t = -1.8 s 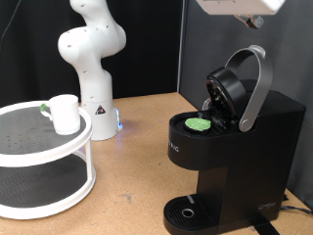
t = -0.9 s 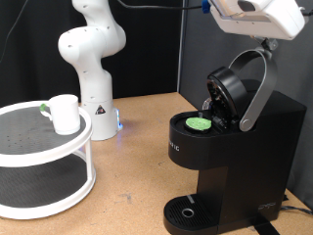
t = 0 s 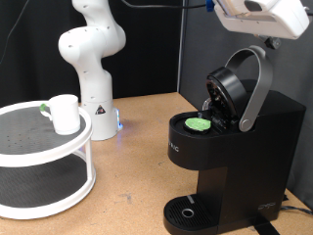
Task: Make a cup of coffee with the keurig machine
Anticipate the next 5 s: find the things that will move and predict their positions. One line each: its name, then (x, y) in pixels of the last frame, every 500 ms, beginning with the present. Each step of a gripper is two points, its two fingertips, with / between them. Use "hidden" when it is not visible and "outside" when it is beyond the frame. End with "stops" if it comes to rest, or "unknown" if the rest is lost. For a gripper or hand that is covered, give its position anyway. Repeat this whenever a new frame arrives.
black Keurig lid with silver handle: (239, 90) (238, 90) (234, 90) (228, 91) (222, 94) (217, 98) (214, 103) (212, 109) (211, 113) (210, 116) (209, 117)
gripper: (278, 40)/(278, 40) (271, 48)/(271, 48) (257, 44)/(257, 44) (247, 46)/(247, 46) (233, 47)/(233, 47) (216, 54)/(216, 54) (203, 62)/(203, 62) (191, 74)/(191, 74) (180, 90)/(180, 90) (176, 99)/(176, 99) (177, 110)/(177, 110)

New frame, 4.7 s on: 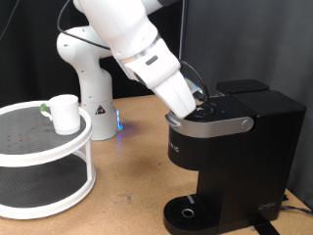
gripper: (175, 105)/(175, 105) (177, 110)/(177, 110) (191, 103)/(191, 103) (206, 76)/(206, 76) (205, 80)/(205, 80) (180, 70)/(180, 70) (178, 78)/(178, 78) (159, 68)/(159, 68) (149, 69)/(149, 69) (138, 63)/(138, 63) (137, 62)/(137, 62)

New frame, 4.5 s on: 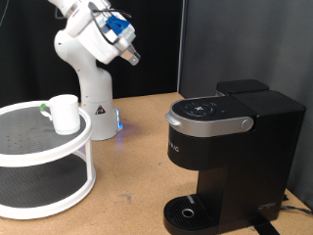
gripper: (138, 63)/(138, 63) (137, 62)/(137, 62) (123, 58)/(123, 58) (105, 46)/(105, 46) (96, 42)/(96, 42) (78, 31)/(78, 31) (70, 33)/(70, 33) (54, 36)/(54, 36) (49, 40)/(49, 40) (50, 42)/(50, 42) (47, 58)/(47, 58)

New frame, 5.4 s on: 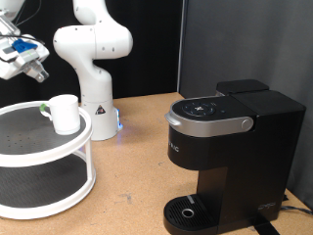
white mug with green tape on handle: (64, 115) (64, 115) (64, 115) (64, 115) (64, 115) (64, 115) (66, 113) (68, 110) (68, 104) (72, 90) (76, 89)
gripper: (45, 69)/(45, 69) (44, 84)/(45, 83) (39, 99)/(49, 92) (37, 111)/(51, 100) (40, 116)/(52, 106) (44, 116)/(54, 107) (48, 114)/(58, 104) (51, 110)/(56, 105) (54, 106)/(55, 105) (55, 96)/(57, 95) (58, 83)/(59, 82)

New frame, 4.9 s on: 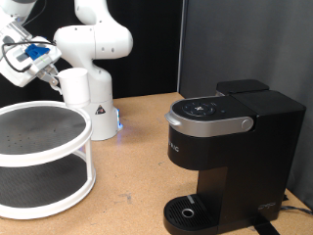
white mug with green tape on handle: (73, 88) (86, 96) (100, 111) (110, 120) (119, 135) (128, 154) (138, 170) (148, 176) (160, 178) (170, 180) (175, 182)
gripper: (58, 85)/(59, 84) (62, 83)/(63, 82) (74, 95)/(75, 94) (91, 110)/(92, 109) (98, 117)/(99, 116) (106, 133)/(107, 131) (119, 155)/(120, 153) (123, 165)/(124, 163) (137, 169)/(137, 168) (148, 170)/(148, 169) (158, 172)/(158, 171)

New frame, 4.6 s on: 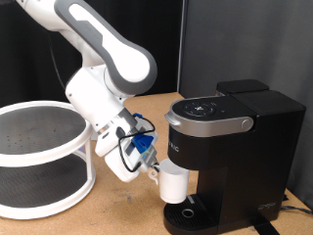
white mug with green tape on handle: (173, 181) (176, 182) (179, 184) (182, 186) (185, 191) (187, 194) (187, 197) stops
gripper: (150, 171)/(151, 169) (158, 173)/(159, 171) (157, 174)/(158, 172) (164, 175)/(164, 173) (167, 178)/(168, 176) (171, 183)/(171, 181) (171, 185)/(172, 184) (168, 192)/(172, 180) (165, 189)/(172, 170) (154, 175)/(161, 155) (140, 160)/(148, 142)

